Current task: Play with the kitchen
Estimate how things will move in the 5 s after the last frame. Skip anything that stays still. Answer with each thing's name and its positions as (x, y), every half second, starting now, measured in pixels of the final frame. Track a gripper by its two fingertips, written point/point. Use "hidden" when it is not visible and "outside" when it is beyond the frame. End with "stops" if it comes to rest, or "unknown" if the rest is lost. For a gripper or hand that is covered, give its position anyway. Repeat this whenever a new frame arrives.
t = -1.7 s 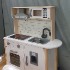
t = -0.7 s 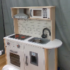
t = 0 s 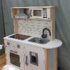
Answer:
gripper: outside/(3, 45) outside/(4, 41) (1, 36)/(6, 37) (3, 33)/(8, 33) (5, 31)/(10, 31) (6, 27)/(11, 27) (9, 24)/(14, 24) (13, 21)/(18, 21) (17, 20)/(22, 20) (22, 20)/(27, 20) (24, 18)/(30, 18)

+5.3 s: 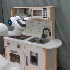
gripper: (24, 18)/(30, 18) (25, 17)/(30, 17) (28, 16)/(33, 16) (29, 15)/(34, 16) (28, 15)/(33, 15) (31, 15)/(31, 15) (30, 15)/(30, 15) (29, 15)/(29, 15) (28, 15)/(28, 15) (27, 15)/(27, 15) (23, 13)/(29, 14)

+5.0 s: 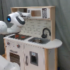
gripper: (23, 13)/(29, 14) (21, 11)/(26, 12) (17, 8)/(23, 7) (14, 7)/(20, 7) (14, 7)/(19, 7) (14, 7)/(19, 8) (14, 7)/(19, 9) (14, 8)/(19, 10) (14, 8)/(19, 10) (14, 8)/(19, 11) (14, 9)/(19, 12)

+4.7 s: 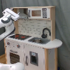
gripper: (14, 9)/(19, 12) (13, 9)/(18, 13) (13, 9)/(18, 13) (14, 10)/(18, 14) (15, 9)/(19, 15) (16, 10)/(20, 15) (18, 10)/(22, 16) (20, 10)/(23, 16) (23, 13)/(23, 13) (27, 14)/(27, 14) (29, 14)/(29, 14)

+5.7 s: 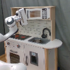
white toy microwave door: (38, 14) (38, 14) (38, 14) (38, 14) (39, 14) (39, 15) stops
gripper: (30, 15)/(30, 15) (30, 15)/(30, 15) (30, 16)/(30, 16) (31, 17)/(31, 17) (32, 17)/(32, 17) (33, 16)/(33, 16) (32, 16)/(32, 16) (29, 13)/(31, 20) (23, 12)/(25, 19) (16, 12)/(19, 19) (10, 14)/(13, 20)

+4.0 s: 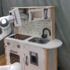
gripper: (23, 12)/(25, 19) (16, 12)/(19, 19) (10, 14)/(13, 20) (2, 16)/(6, 21) outside/(0, 25) outside outside outside outside outside outside/(1, 46)

